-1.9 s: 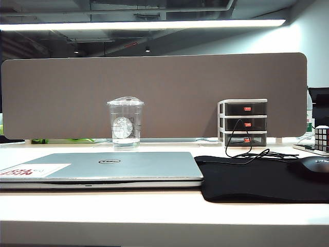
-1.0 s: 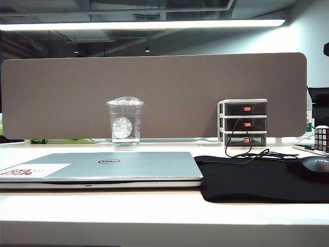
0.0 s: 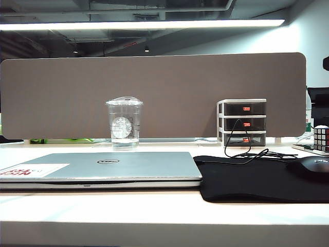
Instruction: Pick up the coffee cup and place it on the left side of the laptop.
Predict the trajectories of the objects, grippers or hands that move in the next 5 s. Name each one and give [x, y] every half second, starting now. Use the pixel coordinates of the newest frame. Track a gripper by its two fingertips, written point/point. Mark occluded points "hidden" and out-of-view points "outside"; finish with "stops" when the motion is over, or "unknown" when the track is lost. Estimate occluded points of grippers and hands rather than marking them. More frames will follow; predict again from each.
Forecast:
clear plastic lidded coffee cup: [125, 122] [125, 122] [125, 122] [125, 122] [125, 122] [125, 122] [126, 122] [126, 122] [126, 121] [113, 108] [91, 92]
robot's left gripper: outside [39, 28]/[67, 13] [54, 60]/[82, 54] [57, 70]/[84, 69] [94, 103]/[112, 102] [107, 119]/[122, 118] [119, 122]/[132, 121] [128, 121]/[141, 120] [129, 118]/[139, 118] [125, 113]/[133, 113] [91, 79]/[100, 76]

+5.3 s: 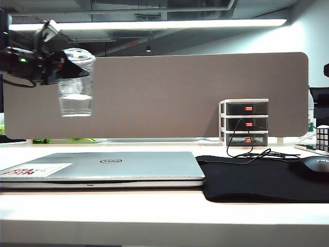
clear plastic lidded coffee cup: [76, 82] [50, 92] [21, 105] [2, 110] [0, 120] [0, 128] stops
robot's left gripper: [78, 76]/[88, 72] [52, 83]/[65, 81] [21, 97]/[37, 95] outside/[4, 101] outside outside outside/[4, 118] outside outside outside outside

